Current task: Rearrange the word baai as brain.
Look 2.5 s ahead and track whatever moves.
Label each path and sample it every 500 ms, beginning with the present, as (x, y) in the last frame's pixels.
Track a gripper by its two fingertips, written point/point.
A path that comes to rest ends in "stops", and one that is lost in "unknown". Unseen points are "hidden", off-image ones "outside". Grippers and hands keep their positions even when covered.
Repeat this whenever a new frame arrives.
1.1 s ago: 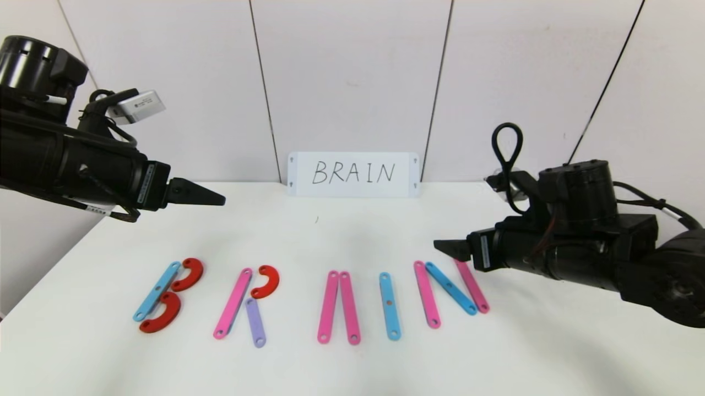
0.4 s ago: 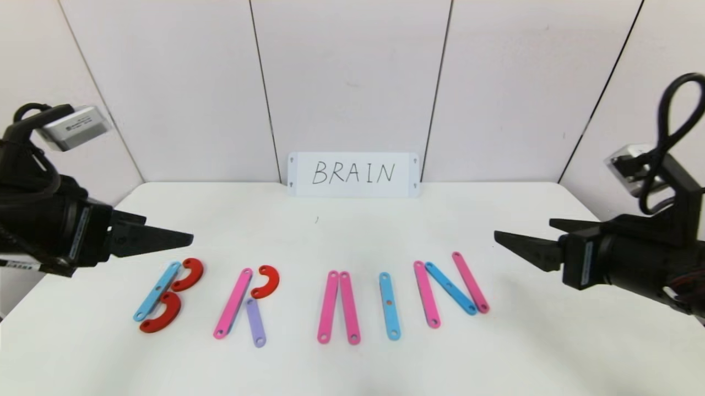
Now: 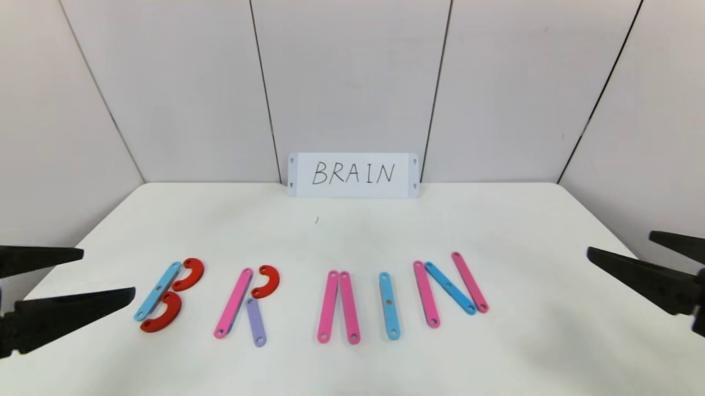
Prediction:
robot's left gripper: (67, 261)/(116, 296) outside/(7, 391) outside outside outside outside
robot's right gripper: (611, 256)/(671, 243) outside outside outside outside outside

